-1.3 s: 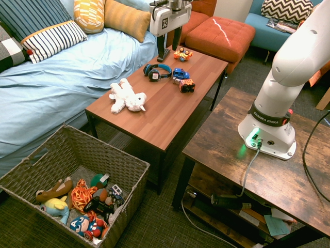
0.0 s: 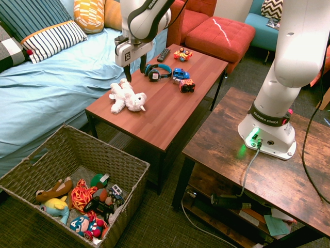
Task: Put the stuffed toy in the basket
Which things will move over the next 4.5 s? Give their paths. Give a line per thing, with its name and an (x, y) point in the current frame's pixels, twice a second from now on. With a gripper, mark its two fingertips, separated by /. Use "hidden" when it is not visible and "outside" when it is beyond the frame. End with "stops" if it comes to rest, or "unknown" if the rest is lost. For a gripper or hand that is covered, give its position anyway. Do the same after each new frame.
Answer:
white stuffed unicorn: (127, 97) (127, 97) (127, 97) (127, 97) (127, 97) (107, 95) (88, 107) (82, 139) (84, 153) (84, 154)
gripper: (141, 75)/(129, 83) (139, 89)/(128, 97) (139, 98)/(129, 106) (138, 99)/(128, 106) (135, 100)/(130, 104) (122, 92)/(120, 94) (97, 106)/(95, 108) (92, 143)/(90, 146) (91, 150)/(89, 153) (93, 146)/(88, 155)

